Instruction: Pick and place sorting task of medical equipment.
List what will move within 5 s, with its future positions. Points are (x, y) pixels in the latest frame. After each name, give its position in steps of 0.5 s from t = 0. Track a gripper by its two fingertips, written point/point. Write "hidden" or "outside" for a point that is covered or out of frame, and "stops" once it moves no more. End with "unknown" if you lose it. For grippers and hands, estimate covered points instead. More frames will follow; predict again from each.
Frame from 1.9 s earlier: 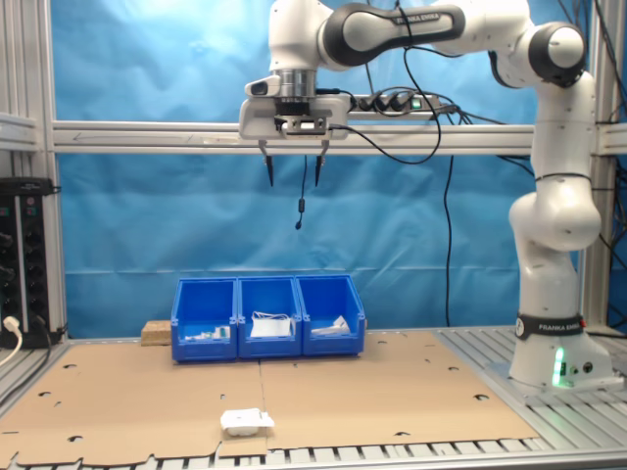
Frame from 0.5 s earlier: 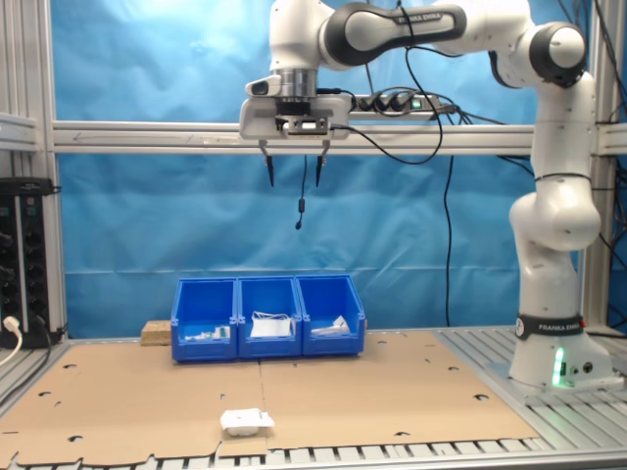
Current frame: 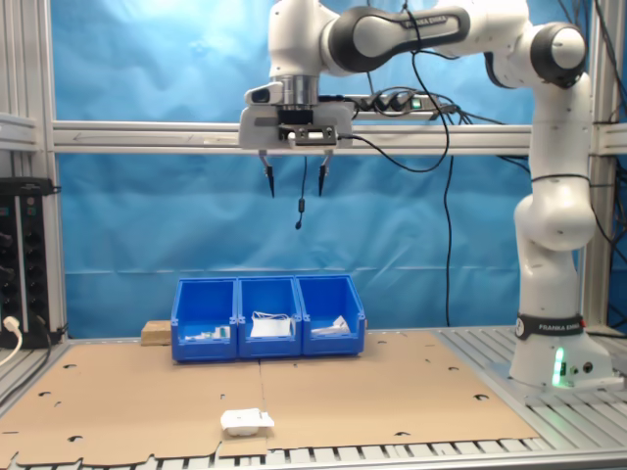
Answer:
gripper: (274, 197)/(318, 196) (254, 250)/(299, 247) (247, 301)/(292, 294) (233, 332)/(278, 327) (234, 368)/(279, 364) (225, 375)/(270, 375) (222, 384)/(267, 385) (224, 393)/(270, 394) (230, 408)/(275, 407) (227, 418)/(272, 417) (222, 418)/(267, 418)

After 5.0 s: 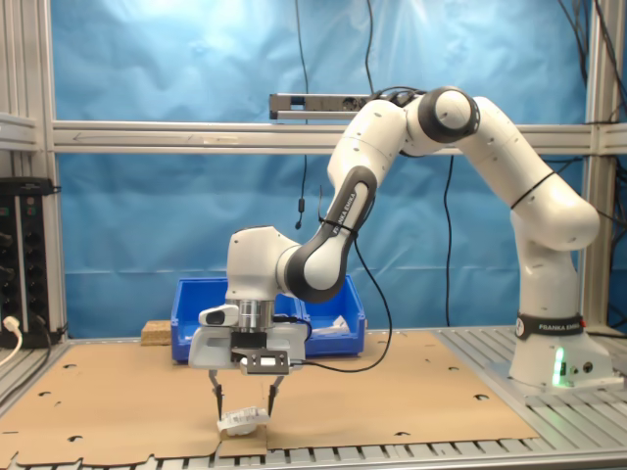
white medical blister package: (243, 421) (239, 422) (239, 420) (239, 417) (243, 414) (247, 411) (245, 376) (247, 301) (274, 246) (304, 228) (320, 247)
gripper: (222, 418)/(267, 418) (219, 416)/(265, 417) (218, 416)/(264, 417) (222, 423)/(267, 423) (230, 425)/(262, 425) (240, 425)/(251, 425) (239, 415)/(246, 415) (239, 323)/(245, 324) (269, 239)/(275, 239) (304, 236)/(309, 236) (324, 260)/(328, 259)

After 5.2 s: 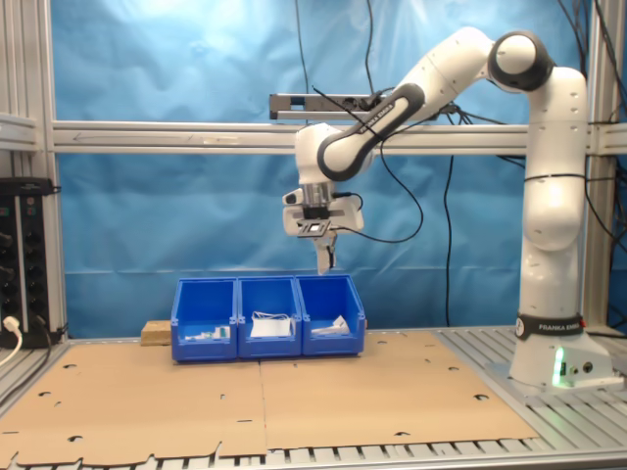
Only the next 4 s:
white medical blister package: (323, 255) (319, 264) (317, 265) (319, 281) (322, 301) (325, 320) (325, 325) stops
gripper: (325, 267)/(330, 267) (321, 275)/(325, 276) (318, 277)/(321, 278) (315, 274)/(318, 276) (315, 274)/(317, 275) (315, 275)/(321, 278) (301, 257)/(320, 267) (284, 230)/(309, 242) (280, 205)/(315, 215)

